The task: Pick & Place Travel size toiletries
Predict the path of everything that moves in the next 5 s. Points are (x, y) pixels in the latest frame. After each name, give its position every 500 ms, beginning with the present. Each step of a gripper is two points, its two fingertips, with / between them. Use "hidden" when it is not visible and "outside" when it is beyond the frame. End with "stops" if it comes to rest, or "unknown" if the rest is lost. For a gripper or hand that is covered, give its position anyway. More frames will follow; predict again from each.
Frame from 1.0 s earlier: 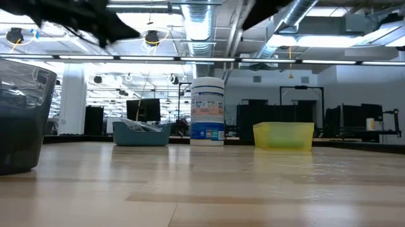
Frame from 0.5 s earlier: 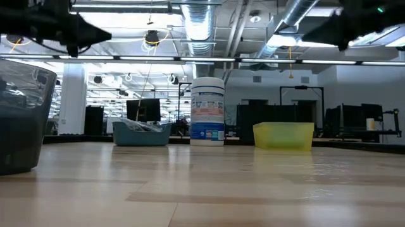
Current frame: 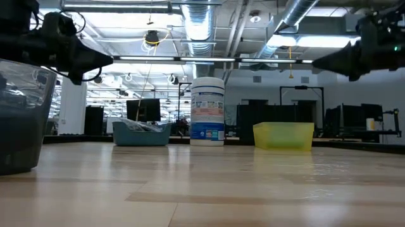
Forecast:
robot's left gripper: (113, 61)/(113, 61) (86, 43)/(86, 43) (69, 35)/(69, 35) (84, 43)/(84, 42) (84, 41)/(84, 41) (91, 22)/(91, 22) stops
robot's right gripper: (313, 64)/(313, 64) (311, 65)/(311, 65) (310, 67)/(310, 67) (307, 72)/(307, 72) stops

